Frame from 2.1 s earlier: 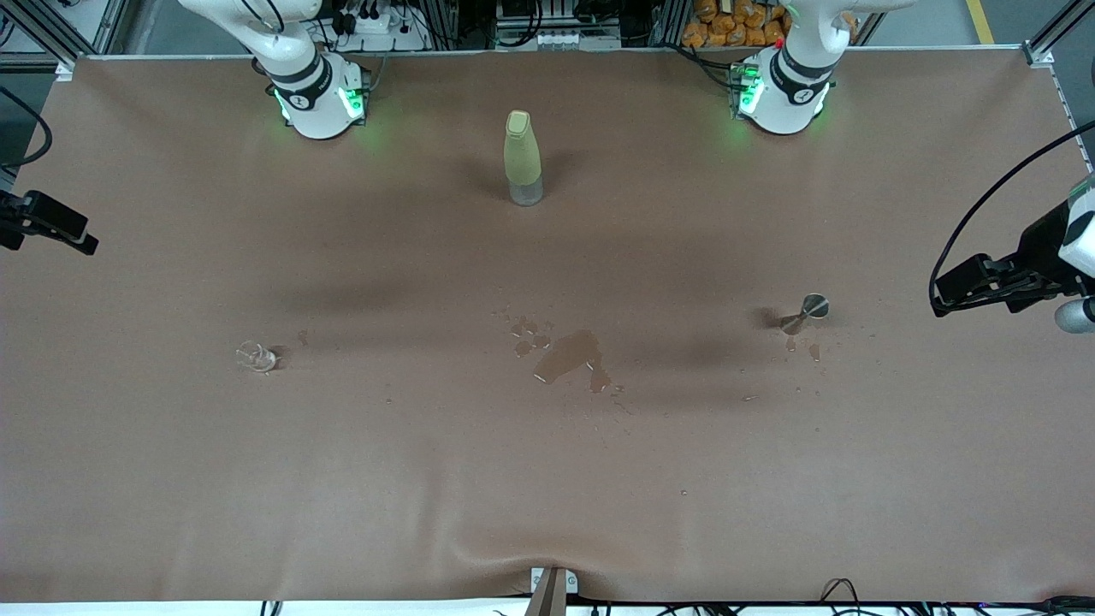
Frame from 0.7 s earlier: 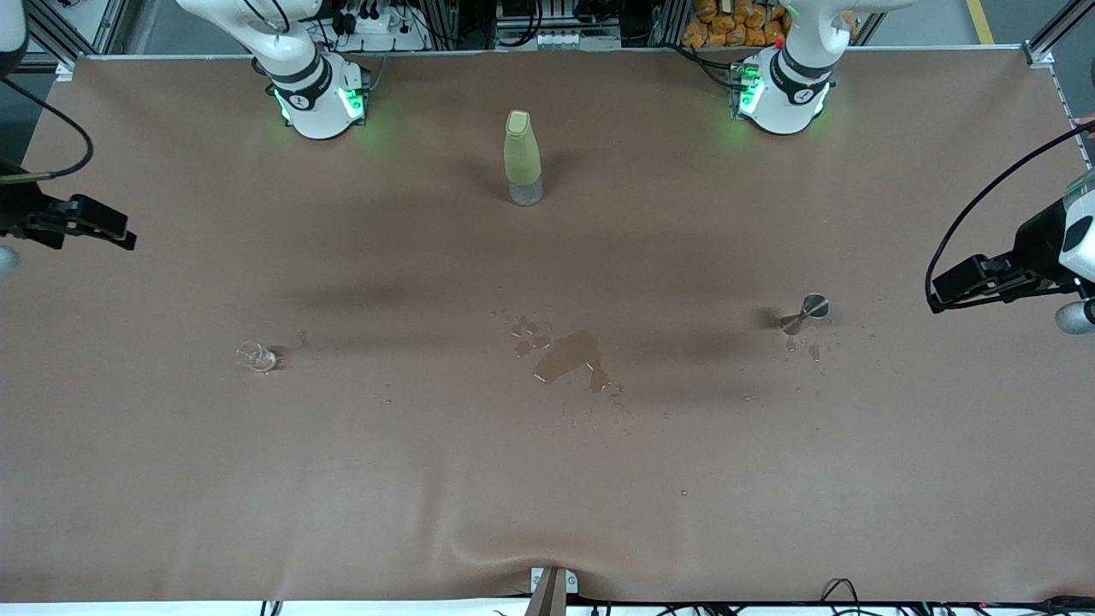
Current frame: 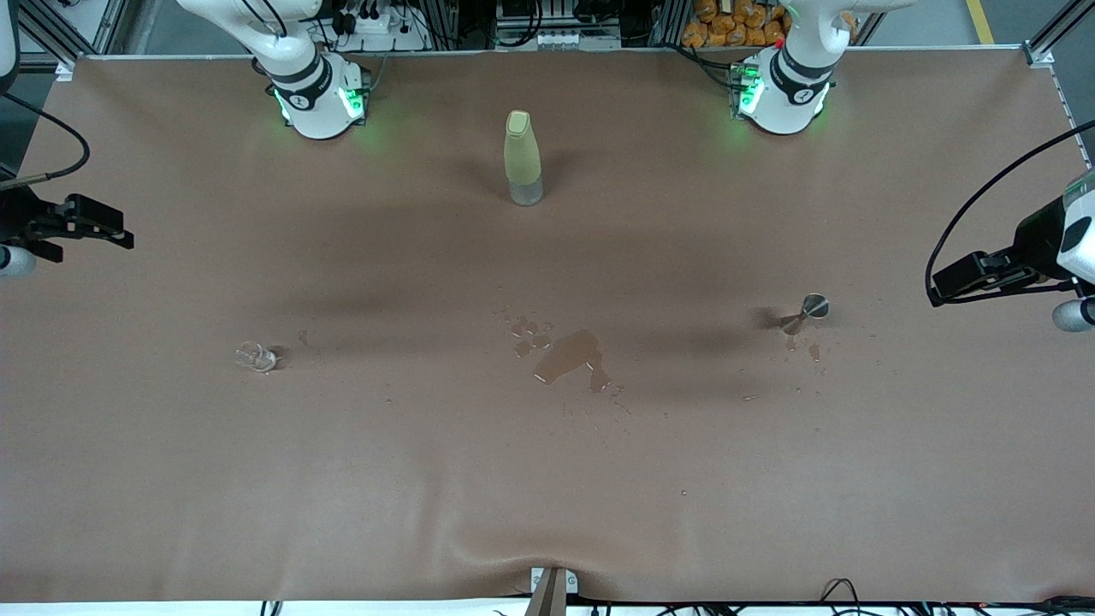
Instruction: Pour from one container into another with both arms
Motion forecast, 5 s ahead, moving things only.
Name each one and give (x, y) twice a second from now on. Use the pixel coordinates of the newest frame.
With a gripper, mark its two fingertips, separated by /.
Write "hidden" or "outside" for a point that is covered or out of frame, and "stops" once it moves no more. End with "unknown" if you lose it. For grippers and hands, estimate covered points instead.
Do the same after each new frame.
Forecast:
robot's left gripper: (934, 300)/(997, 289) (935, 300)/(998, 289) (934, 300)/(998, 289) (931, 300)/(995, 289) (928, 300)/(992, 289) (906, 297)/(972, 302) (898, 297)/(940, 333) (882, 282)/(892, 335) (840, 286)/(838, 334) (818, 288)/(814, 333) (802, 291)/(799, 334)
robot's right gripper: (65, 255)/(130, 243) (78, 279)/(125, 241) (75, 302)/(107, 256) (131, 335)/(144, 284) (186, 358)/(196, 309) (221, 364)/(233, 318) (232, 374)/(247, 331) (247, 379)/(262, 337) (249, 379)/(263, 342) stops

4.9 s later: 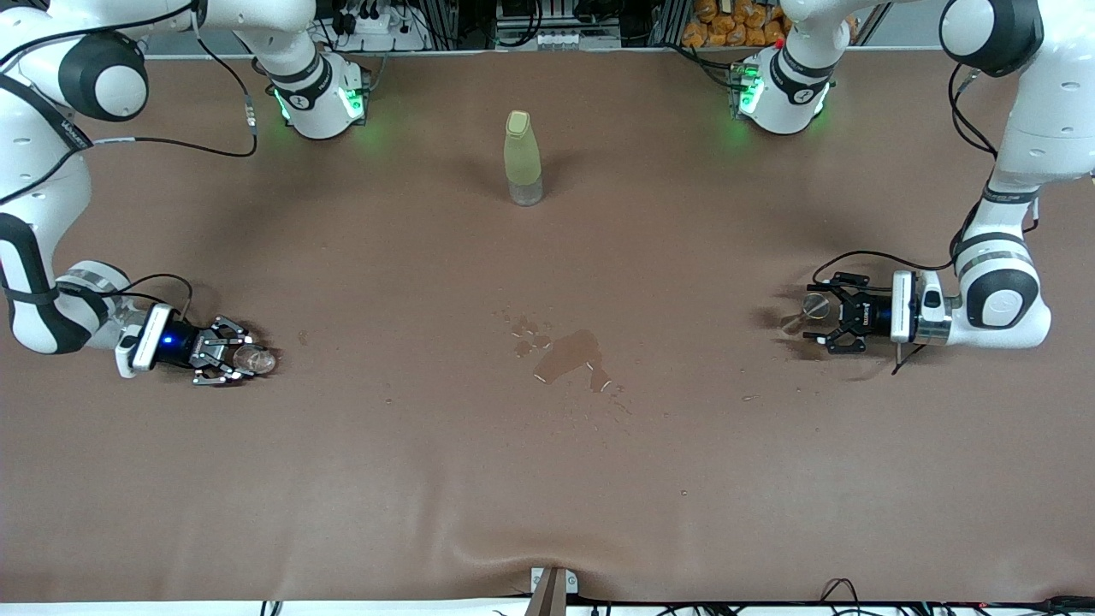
small clear glass: (255, 361) (254, 369) (278, 378) (309, 375) (338, 360) (367, 342) (383, 337) (424, 338) (459, 336) (487, 330) (512, 322)
steel jigger: (806, 315) (806, 315) (806, 315) (806, 316) (783, 328) (758, 341) (677, 353) (616, 365) (574, 369) (544, 368) (531, 364)
robot's left gripper: (805, 290)/(802, 334) (796, 293)/(794, 335) (797, 293)/(795, 333) (794, 299)/(792, 326) (797, 314)/(796, 325) (761, 337)/(761, 348) (658, 351)/(658, 362) (599, 364)/(601, 375) (562, 366)/(563, 377) (529, 366)/(530, 376) (520, 362)/(521, 373)
robot's right gripper: (254, 374)/(262, 351) (254, 385)/(261, 360) (284, 393)/(289, 367) (317, 393)/(323, 366) (348, 359)/(356, 330) (368, 356)/(377, 328) (389, 354)/(398, 326) (420, 359)/(431, 331) (471, 349)/(484, 321) (492, 349)/(506, 322) (521, 338)/(536, 311)

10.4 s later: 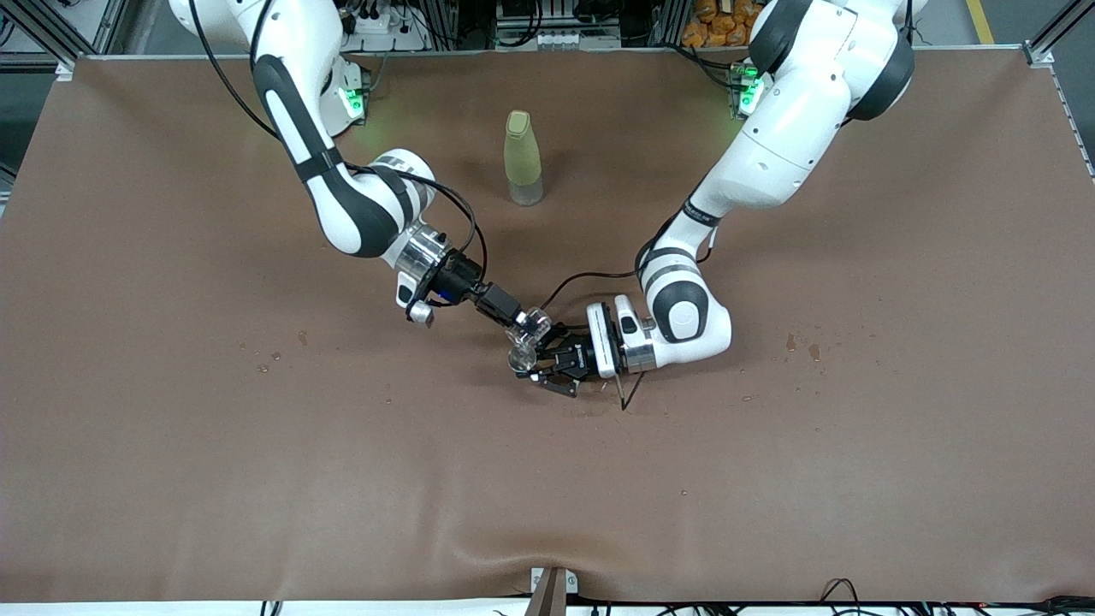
small clear glass: (532, 329) (533, 332) (535, 334) (537, 334) (469, 364) (357, 386) (297, 373) (251, 351) (234, 339) (246, 341) (246, 342)
steel jigger: (522, 363) (521, 364) (521, 365) (522, 366) (539, 375) (585, 370) (664, 350) (750, 328) (805, 313) stops
robot's left gripper: (513, 364)/(515, 375) (511, 364)/(513, 375) (511, 365)/(513, 376) (510, 364)/(512, 375) (527, 375)/(529, 386) (572, 374)/(575, 386) (652, 343)/(655, 355) (744, 322)/(746, 333) (789, 312)/(792, 322) stops
robot's right gripper: (535, 335)/(540, 332) (536, 339)/(537, 340) (542, 335)/(540, 339) (547, 332)/(543, 338) (485, 368)/(487, 366) (361, 402)/(373, 384) (280, 371)/(287, 346) (248, 354)/(254, 329) (241, 350)/(247, 327) (244, 355)/(250, 329) (231, 362)/(240, 317)

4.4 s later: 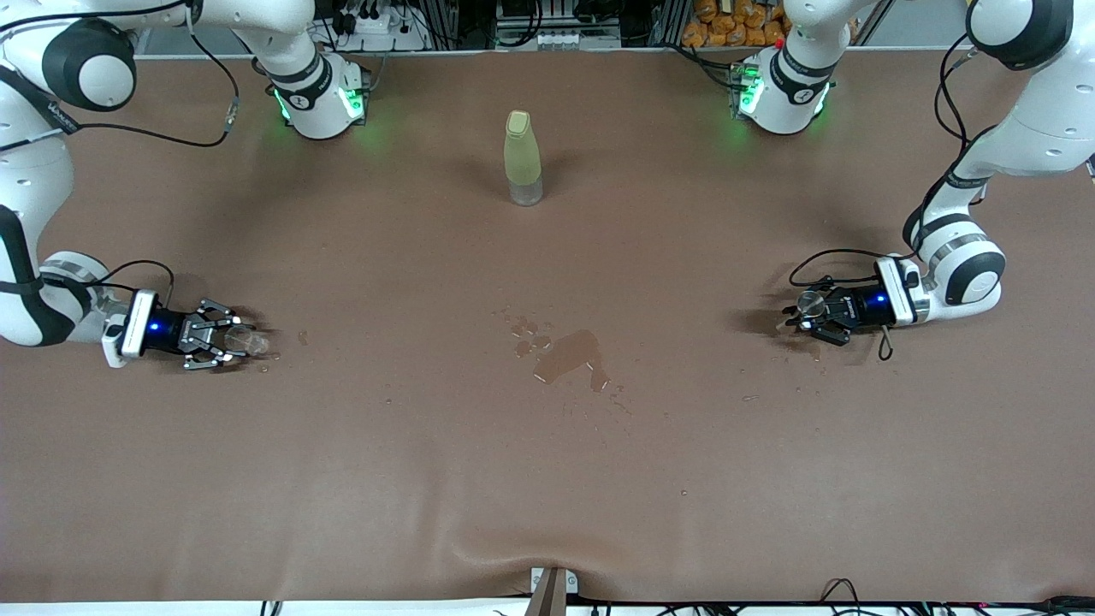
robot's left gripper: (784, 313)/(787, 323) (792, 315)/(795, 325) (791, 314)/(793, 324) (790, 304)/(796, 330) (821, 296)/(832, 338) (882, 295)/(898, 341) (936, 303)/(960, 350) (951, 299)/(985, 350) (939, 312)/(988, 348) (940, 323)/(1000, 339) (982, 306)/(1045, 306)
robot's right gripper: (246, 354)/(252, 329) (237, 359)/(246, 319) (207, 364)/(208, 315) (152, 356)/(148, 304) (123, 333)/(153, 285) (79, 269)/(142, 254) (43, 243)/(109, 239) (41, 240)/(106, 241) stops

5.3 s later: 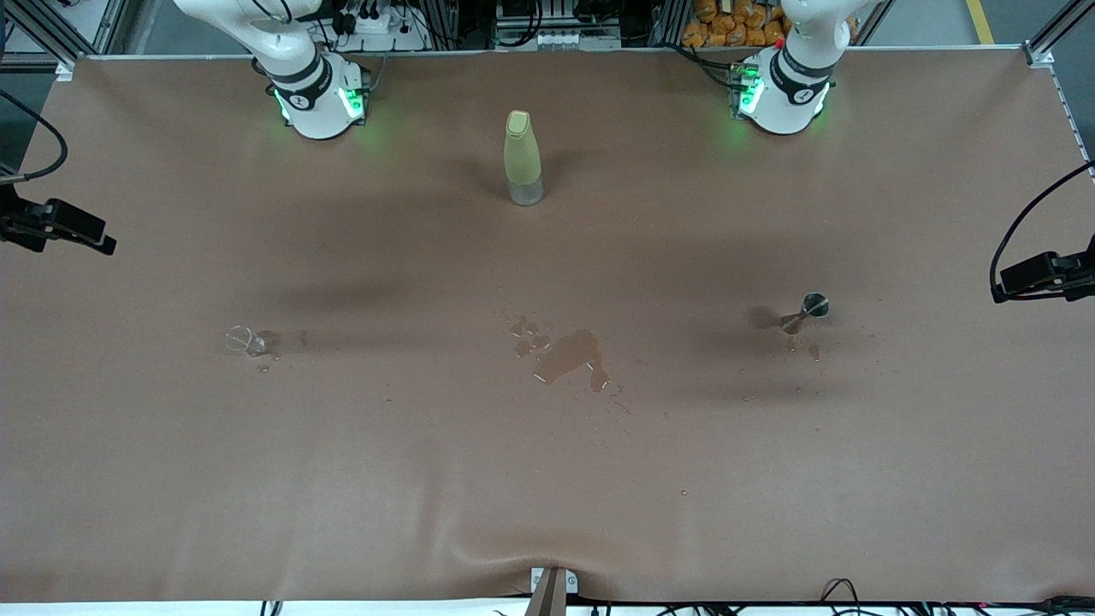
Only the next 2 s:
robot's left gripper: (997, 297)/(1063, 295) (1001, 310)/(1063, 301) (984, 319)/(1045, 306) (963, 315)/(1028, 304) (967, 313)/(1032, 301)

